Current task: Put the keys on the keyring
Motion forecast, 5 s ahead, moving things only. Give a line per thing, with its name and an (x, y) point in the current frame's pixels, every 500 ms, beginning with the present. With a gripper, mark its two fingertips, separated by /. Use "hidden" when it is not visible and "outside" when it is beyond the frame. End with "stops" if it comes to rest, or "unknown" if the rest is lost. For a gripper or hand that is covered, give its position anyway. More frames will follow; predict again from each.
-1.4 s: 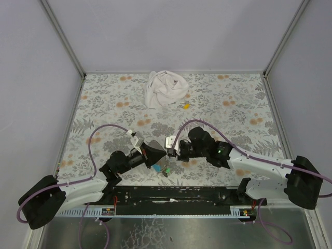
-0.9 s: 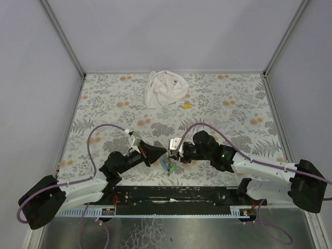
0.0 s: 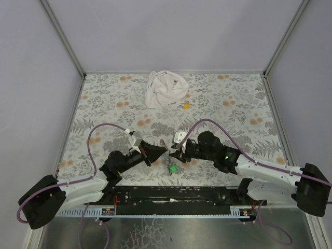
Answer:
metal keyring with light-blue handle: (168, 159) (168, 159) (168, 159) (167, 160) (168, 160) (168, 160) (167, 161) (169, 161) (173, 161) (174, 159) (177, 160)
robot's left gripper: (166, 148)/(167, 148) (167, 149)/(167, 149) (166, 147)/(166, 147) (164, 143)/(165, 145) (167, 143)/(169, 147) (171, 147)/(172, 151) (174, 152)/(174, 154) (172, 149)/(172, 149) (168, 147)/(168, 147) (167, 145)/(168, 147) (169, 146)/(170, 150)

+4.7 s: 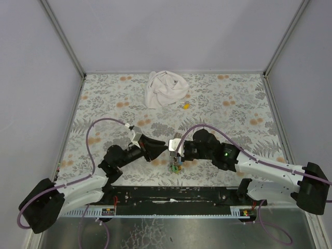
green-tagged key: (174, 169) (176, 170) (178, 171) (178, 171) (178, 171) (178, 171) (177, 170) (175, 170) (167, 167) stops
yellow-tagged key: (178, 168) (180, 169) (183, 169) (183, 169) (183, 170) (183, 170) (182, 169) (181, 168) (172, 170) hidden hidden
robot's left gripper: (166, 142)/(168, 145) (172, 151)/(173, 156) (173, 152)/(174, 156) (174, 155)/(174, 158) (175, 154)/(175, 156) (175, 151)/(175, 151) (172, 152)/(172, 152) (171, 149)/(172, 149) (166, 144)/(167, 146) (164, 147)/(167, 151) (157, 141)/(162, 145)
robot's right gripper: (173, 151)/(173, 151) (174, 152)/(174, 152) (175, 154)/(175, 154) (175, 154)/(175, 154) (174, 154)/(174, 154) (176, 152)/(176, 152) (175, 154)/(175, 154) (171, 156)/(171, 156) (174, 153)/(174, 153) (174, 152)/(174, 152) (177, 160)/(177, 160)

